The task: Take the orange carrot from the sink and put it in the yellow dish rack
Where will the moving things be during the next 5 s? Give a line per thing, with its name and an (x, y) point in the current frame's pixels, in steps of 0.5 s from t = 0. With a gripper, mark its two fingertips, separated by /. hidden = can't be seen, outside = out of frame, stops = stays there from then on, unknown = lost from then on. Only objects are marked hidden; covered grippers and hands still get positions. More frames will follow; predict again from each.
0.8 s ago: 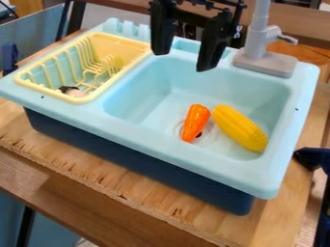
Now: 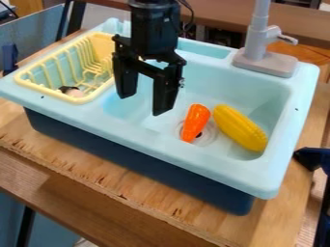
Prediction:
orange toy carrot: (195, 122) (195, 122) (195, 122) (190, 122) (177, 104) (145, 61) (101, 46) (82, 51) (62, 55) (75, 65) (98, 75)
black robot gripper: (126, 96)/(161, 112) (147, 103)/(181, 117) (167, 109)/(201, 121) (172, 122)/(197, 132) (164, 111)/(185, 120) (130, 66)/(154, 77) (87, 52)/(111, 61) (69, 59)/(92, 64) (51, 67)/(73, 68) (64, 76)/(85, 77) (88, 85)/(108, 84)

